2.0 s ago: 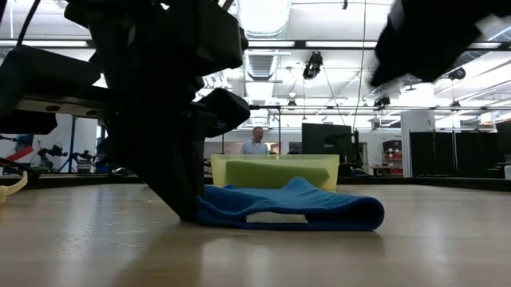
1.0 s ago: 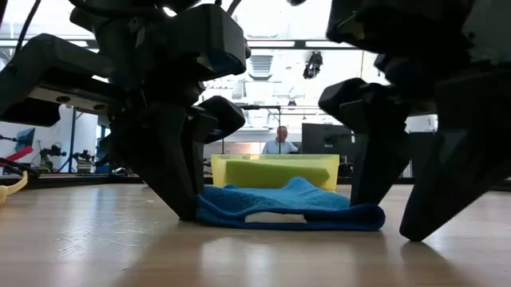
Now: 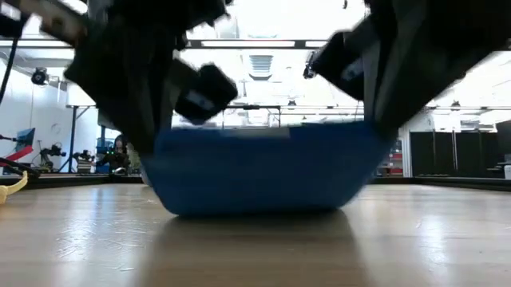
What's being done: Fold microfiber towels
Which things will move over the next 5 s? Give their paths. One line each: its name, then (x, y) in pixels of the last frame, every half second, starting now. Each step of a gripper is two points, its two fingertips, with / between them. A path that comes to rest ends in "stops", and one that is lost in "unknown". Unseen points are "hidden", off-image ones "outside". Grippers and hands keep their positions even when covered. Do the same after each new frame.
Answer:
blue microfiber towel: (267, 175) (260, 164) (256, 186) (257, 186) (266, 180) (271, 179) (270, 179) (268, 181) (268, 187) (269, 191) (272, 191)
robot's left gripper: (148, 151)/(148, 151) (167, 117)/(167, 117) (188, 157)/(188, 157) (209, 149)/(209, 149) (236, 147)/(236, 147) (240, 151)/(240, 151) (247, 150)/(247, 150) (244, 149)/(245, 151) (242, 156)/(242, 154) (224, 185)/(224, 185) (226, 182)/(226, 182)
robot's right gripper: (386, 133)/(385, 133) (355, 108)/(355, 108) (350, 165)/(350, 165) (338, 170)/(338, 170) (347, 148)/(347, 148) (337, 158)/(337, 158) (334, 164)/(334, 164) (336, 170)/(338, 169) (299, 142)/(302, 146) (311, 185)/(312, 185) (305, 156)/(306, 156)

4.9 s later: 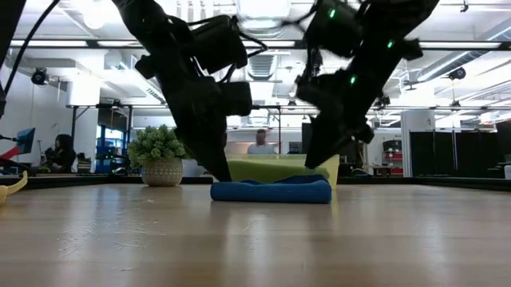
blue microfiber towel: (272, 191) (272, 191) (272, 191) (275, 191) (274, 191) (274, 170) (273, 150) (272, 131) (271, 112) (266, 106) (260, 100)
robot's left gripper: (227, 182)/(227, 182) (236, 159)/(236, 158) (261, 167)/(261, 167) (262, 200)/(262, 200) (259, 202)/(259, 202) (259, 202)/(259, 202) (260, 128)/(260, 128) (257, 68)/(255, 58) (257, 85)/(251, 63) (239, 99)/(238, 98) (241, 69)/(241, 69)
robot's right gripper: (308, 167)/(309, 167) (312, 147)/(312, 150) (324, 186)/(315, 180) (333, 204)/(320, 197) (325, 200)/(317, 192) (324, 174)/(323, 174) (296, 112)/(296, 113) (280, 62)/(280, 62) (288, 58)/(288, 59) (288, 63)/(288, 63) (289, 70)/(289, 70)

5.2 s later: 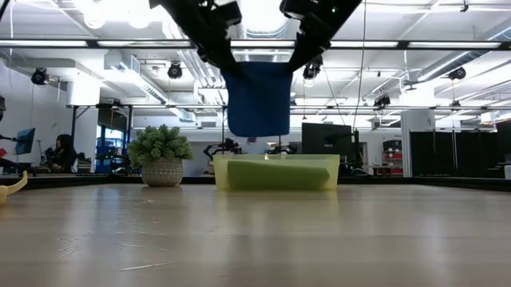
blue microfiber towel: (258, 98) (256, 126) (253, 142) (250, 150) (251, 155) (252, 156) (252, 156) (253, 157) (255, 159) (250, 161) (245, 162)
robot's left gripper: (240, 76)/(240, 76) (239, 112)/(239, 112) (234, 123)/(234, 123) (232, 144)/(232, 144) (234, 144)/(233, 145) (230, 139)/(230, 139) (245, 130)/(247, 129) (245, 151)/(246, 150) (239, 159)/(239, 158) (231, 162)/(231, 161) (232, 168)/(232, 168)
robot's right gripper: (287, 73)/(287, 73) (284, 100)/(284, 100) (275, 123)/(275, 123) (277, 142)/(277, 142) (281, 149)/(281, 150) (278, 136)/(278, 139) (271, 152)/(273, 155) (266, 147)/(269, 153) (276, 156)/(277, 159) (278, 160)/(279, 162) (268, 172)/(270, 173)

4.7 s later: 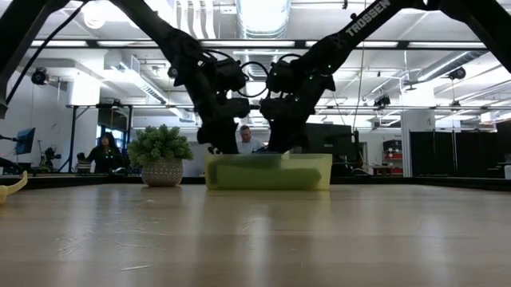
yellow microfiber towel: (6, 190) (6, 190) (6, 190) (6, 190) (6, 190) (7, 190) (10, 193) (10, 193) (10, 193) (11, 181) (65, 136)
robot's left gripper: (237, 158)/(237, 158) (226, 159)/(226, 159) (196, 92)/(196, 92) (70, 87)/(70, 86) (28, 145)/(11, 143) (3, 200)/outside (38, 130)/(38, 130) (67, 128)/(61, 126) (30, 192)/outside (20, 175)/(20, 175) (148, 52)/(148, 52)
robot's right gripper: (267, 157)/(269, 158) (273, 170)/(275, 171) (289, 91)/(290, 93) (321, 47)/(321, 53) (332, 39)/(332, 46) (331, 32)/(330, 38) (332, 33)/(331, 39) (322, 15)/(322, 23) outside/(335, 6) outside/(339, 2) (324, 15)/(325, 23)

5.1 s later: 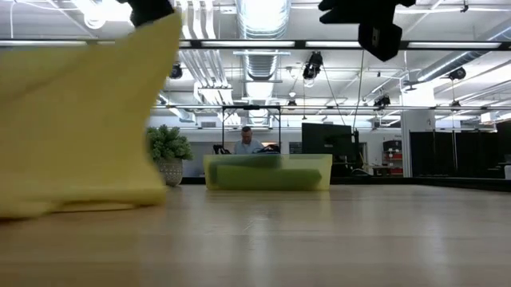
yellow microfiber towel: (78, 126) (261, 126) (276, 128) (276, 127) (270, 123) (263, 117) (260, 115) (258, 114) (255, 112) (265, 112) (268, 92)
robot's left gripper: (180, 26)/(180, 26) outside outside outside outside outside outside outside outside outside outside
robot's right gripper: (321, 11)/(321, 19) outside outside (255, 4)/(258, 19) (261, 45)/(262, 59) (278, 62)/(276, 79) (293, 69)/(288, 87) (300, 95)/(294, 113) (299, 110)/(295, 121) (322, 96)/(322, 96) (369, 12)/(369, 12)

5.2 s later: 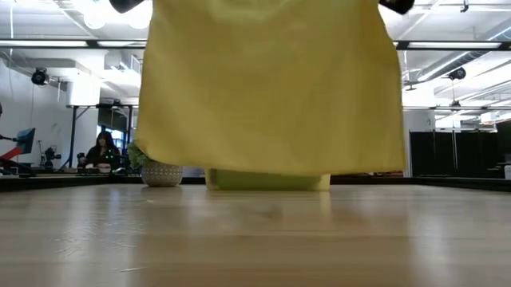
yellow microfiber towel: (269, 84) (252, 90) (264, 85) (276, 121) (287, 167) (283, 180) (278, 193) (275, 202) stops
robot's left gripper: outside outside outside outside (76, 77)/(76, 77) (159, 138)/(159, 138) (156, 162)/(156, 162) (157, 170)/(157, 172) (160, 147)/(160, 143) (115, 82)/(88, 62) (90, 145)/(44, 138)
robot's right gripper: outside outside outside outside (447, 33)/(447, 33) (382, 126)/(382, 126) (368, 154)/(368, 154) (362, 164)/(362, 164) (356, 115)/(359, 122) (378, 80)/(378, 92) (398, 91)/(396, 104)

